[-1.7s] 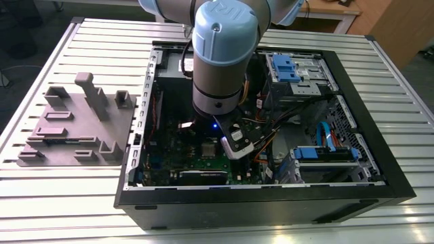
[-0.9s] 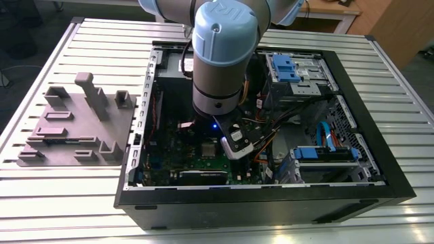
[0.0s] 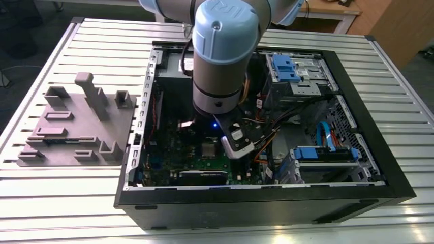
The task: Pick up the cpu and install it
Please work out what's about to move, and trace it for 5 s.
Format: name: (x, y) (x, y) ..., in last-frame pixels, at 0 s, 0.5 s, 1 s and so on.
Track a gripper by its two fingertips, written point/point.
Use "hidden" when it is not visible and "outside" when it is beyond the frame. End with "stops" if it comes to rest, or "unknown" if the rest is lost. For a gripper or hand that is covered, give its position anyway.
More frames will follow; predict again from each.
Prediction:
gripper: (222, 152)/(202, 152) (219, 150)/(205, 150) (215, 148)/(209, 148) (212, 148)/(212, 148) (212, 148)/(212, 148) (212, 148)/(212, 148) (212, 147)/(212, 147) stops

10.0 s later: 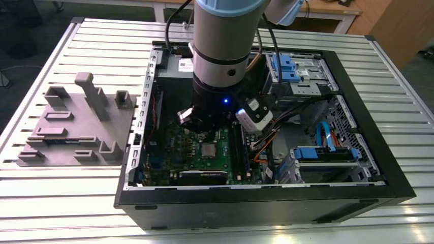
gripper: (213, 139)/(213, 139) (213, 139)/(213, 139) (213, 139)/(213, 139) (213, 139)/(213, 139) (216, 139)/(216, 139) (221, 138)/(221, 138) (222, 137)/(222, 137) (221, 132)/(221, 132) stops

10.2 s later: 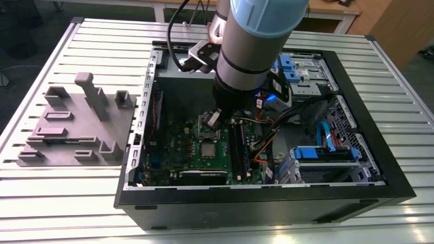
gripper: (224, 125)/(224, 125) (224, 124)/(224, 124) (226, 122)/(226, 122) (229, 121)/(229, 121) (228, 123)/(228, 123) (229, 121)/(229, 121) (229, 121)/(229, 121) (229, 121)/(229, 121) (229, 120)/(229, 120) (230, 119)/(230, 119) (230, 117)/(230, 117)

